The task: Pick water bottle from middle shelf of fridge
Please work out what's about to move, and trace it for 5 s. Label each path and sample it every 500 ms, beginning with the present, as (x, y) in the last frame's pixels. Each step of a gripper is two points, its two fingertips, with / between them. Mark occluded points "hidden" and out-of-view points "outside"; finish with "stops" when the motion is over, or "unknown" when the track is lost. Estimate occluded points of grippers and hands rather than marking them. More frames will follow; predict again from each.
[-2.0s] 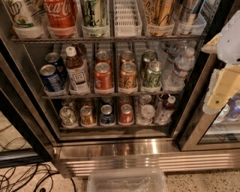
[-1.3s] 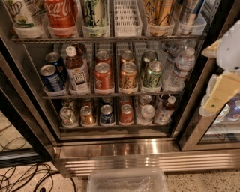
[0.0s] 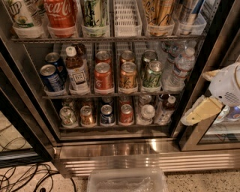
gripper with yellow fingers: (183, 121)/(203, 75) (181, 118)/(211, 77) (179, 115)/(215, 79) (173, 116)/(209, 79) (172, 116)/(208, 80) (175, 107)/(197, 84) (183, 95)/(187, 90) (178, 97)/(192, 85) (173, 99)/(198, 81) (169, 100)/(203, 77) (168, 101)/(210, 74)

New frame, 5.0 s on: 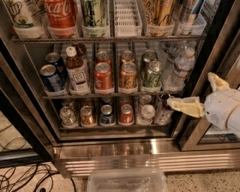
gripper with yellow fingers: (168, 101)/(210, 74) (177, 96)/(219, 77) (174, 93)/(212, 76) (165, 94)/(210, 74) (164, 94)/(210, 75) (168, 90)/(200, 76) (170, 89)/(195, 78) (168, 87)/(194, 77) (167, 82)/(192, 74) (164, 77)/(190, 70) (163, 76)/(189, 69)

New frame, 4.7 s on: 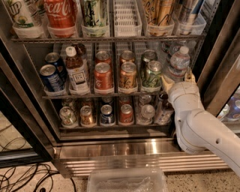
clear water bottle with white cap: (177, 68) (177, 68) (177, 68) (177, 68) (176, 68) (175, 68) (174, 69) (177, 67) (182, 63) (186, 62) (186, 62)
clear water bottle with white cap: (172, 57) (172, 57) (172, 57) (172, 57) (172, 57) (173, 58) (173, 59) (174, 60) (175, 61) (176, 63) (178, 65)
clear water bottle with white cap: (166, 47) (166, 47) (166, 47) (166, 47) (166, 47) (166, 48) (166, 48) (167, 49) (168, 51) (169, 52) (170, 54)
gripper with yellow fingers: (163, 76)/(189, 69) (163, 76)/(189, 69) (163, 76)/(188, 69) (165, 76)/(186, 70) (165, 76)/(185, 70) (165, 75)/(184, 70) (165, 75)/(184, 70) (167, 73)/(186, 68) (170, 69)/(191, 65) (173, 67)/(195, 63) (174, 67)/(195, 63)

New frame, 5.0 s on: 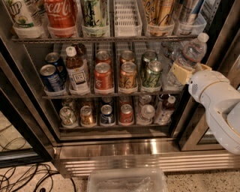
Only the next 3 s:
clear water bottle with white cap: (186, 62) (184, 72) (180, 81) (174, 89) (168, 97) (154, 104) (137, 112)
gripper with yellow fingers: (174, 67)/(195, 63) (172, 78)/(194, 74) (167, 87)/(189, 82) (161, 95)/(183, 90) (155, 104)/(177, 97) (143, 114)/(163, 103) (129, 125)/(146, 108)

